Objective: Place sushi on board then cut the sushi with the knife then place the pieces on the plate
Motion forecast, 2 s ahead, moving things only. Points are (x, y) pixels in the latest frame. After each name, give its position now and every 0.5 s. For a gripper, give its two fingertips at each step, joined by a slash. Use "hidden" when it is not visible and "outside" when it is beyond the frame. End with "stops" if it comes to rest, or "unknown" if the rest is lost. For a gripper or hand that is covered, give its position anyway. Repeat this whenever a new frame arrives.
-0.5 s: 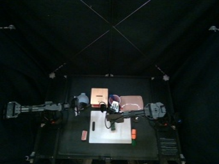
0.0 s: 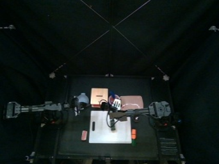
red plastic knife: (111, 100) (113, 100) (114, 108) (113, 112) (112, 116)
left gripper: (84, 108)/(82, 103) (86, 106)/(84, 102) (87, 106)/(85, 102) (93, 112)/(93, 106) (100, 118)/(100, 110)
right gripper: (112, 104)/(113, 102) (115, 103)/(116, 101) (117, 110)/(118, 108) (117, 113)/(117, 112) (117, 117)/(117, 115)

